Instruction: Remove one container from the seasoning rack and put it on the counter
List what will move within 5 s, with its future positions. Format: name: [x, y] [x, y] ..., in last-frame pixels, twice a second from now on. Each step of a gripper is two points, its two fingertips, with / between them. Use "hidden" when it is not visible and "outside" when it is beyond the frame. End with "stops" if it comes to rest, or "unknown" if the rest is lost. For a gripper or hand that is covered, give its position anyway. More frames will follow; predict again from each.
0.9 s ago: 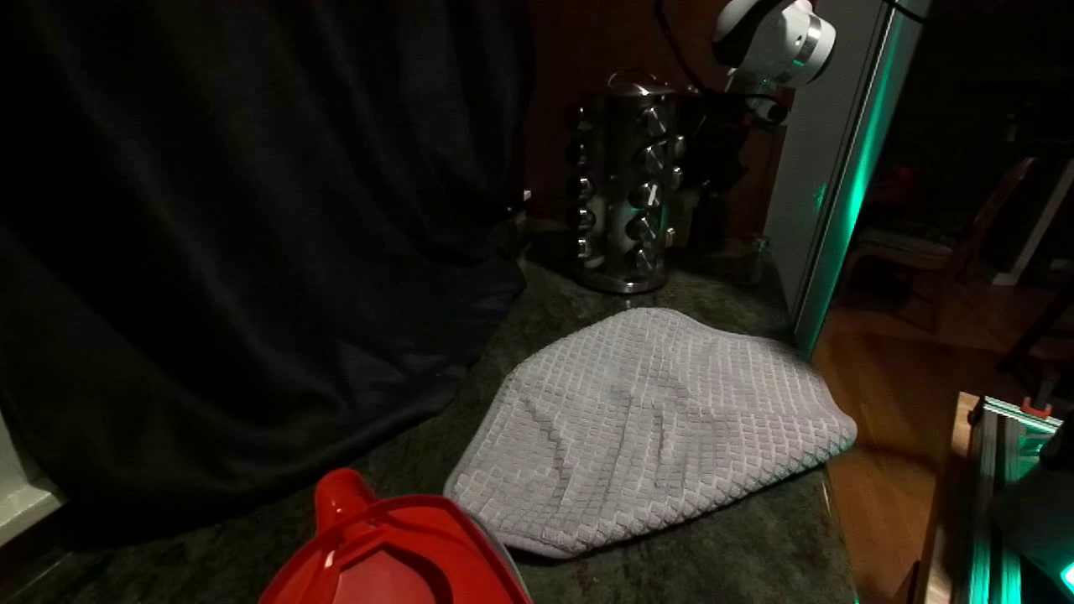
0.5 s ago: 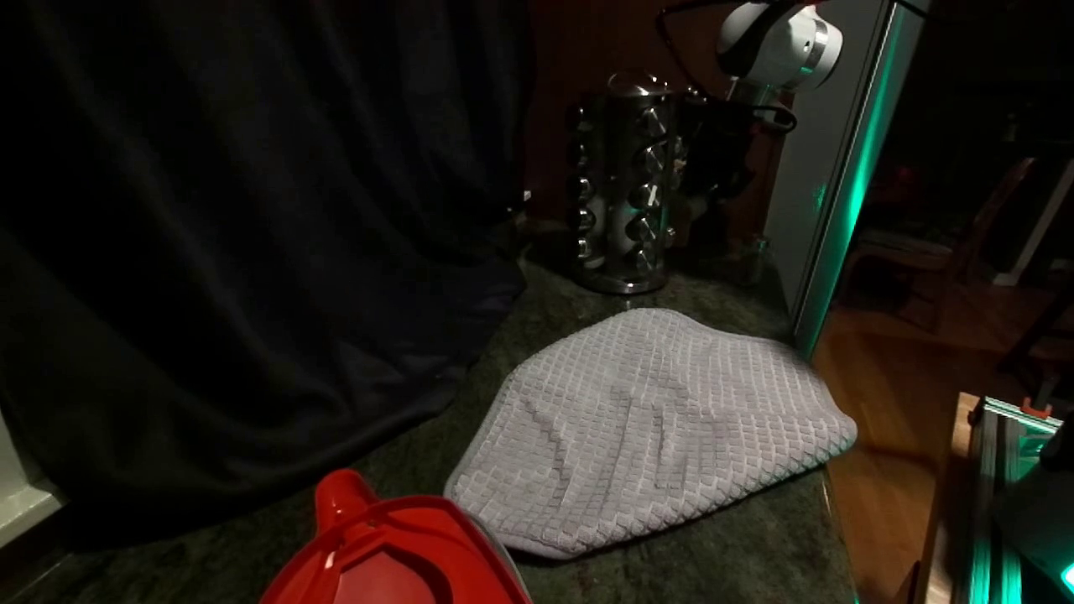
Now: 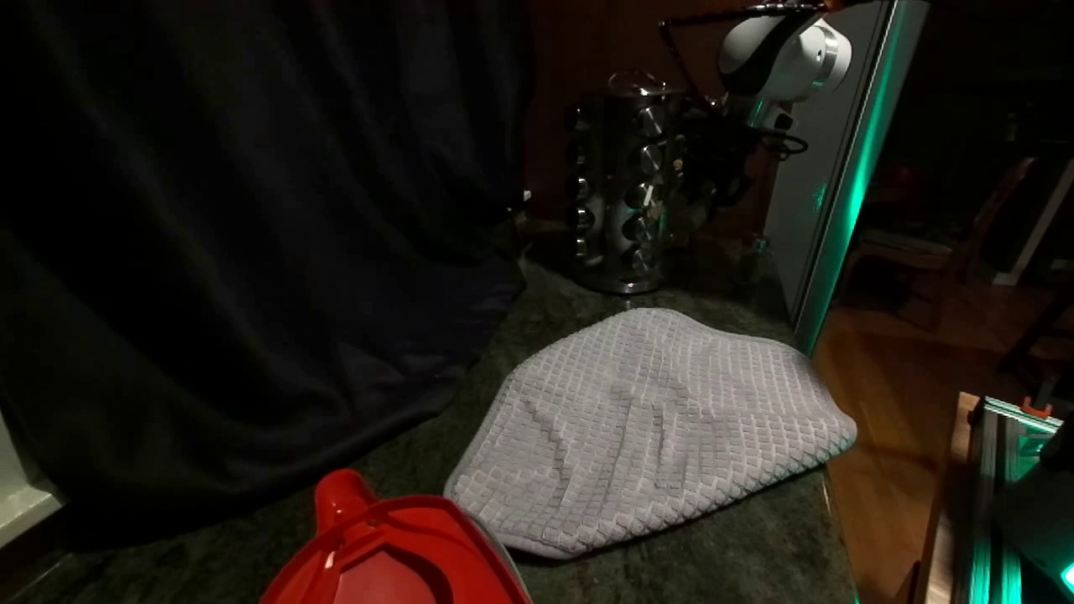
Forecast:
glass spice jar with metal lid: [690, 218] [701, 224] [704, 232] [706, 237] [704, 244] [701, 253] hidden hidden hidden hidden hidden
black robot gripper: [681, 211]/[705, 221] [689, 221]/[716, 231] [691, 229]/[720, 236] [692, 232]/[723, 239] [691, 239]/[721, 245] [688, 248]/[718, 255] [689, 256]/[720, 262] [689, 264]/[721, 269] [687, 267]/[724, 274] [679, 265]/[730, 274] [671, 263]/[736, 275]

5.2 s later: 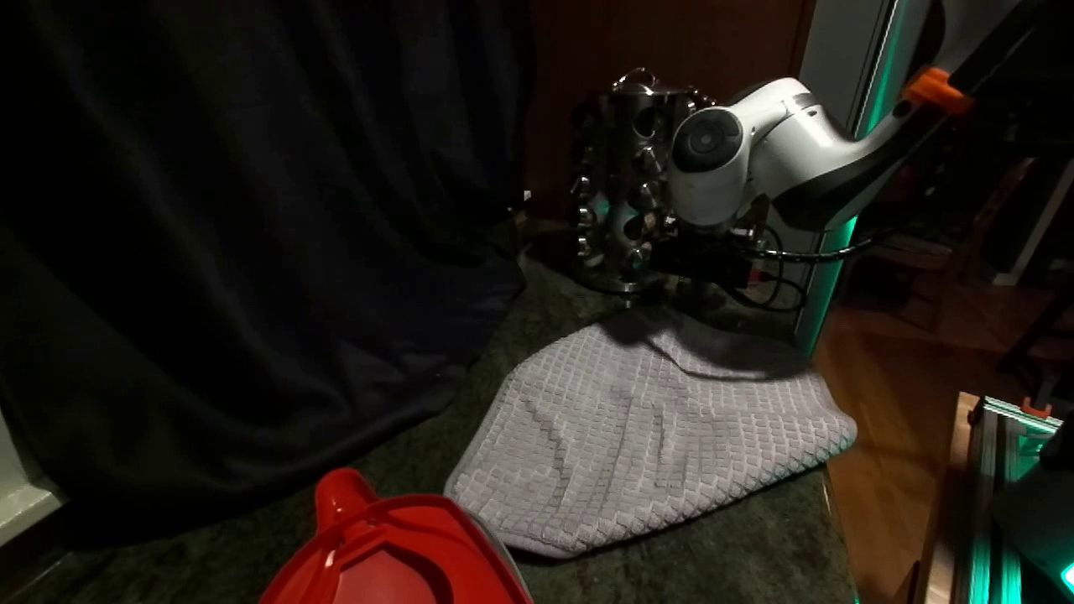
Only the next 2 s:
black robot gripper: [668, 262]/[738, 275] [676, 249]/[746, 261] [686, 234]/[755, 244] [701, 214]/[767, 225] [712, 205]/[774, 216]

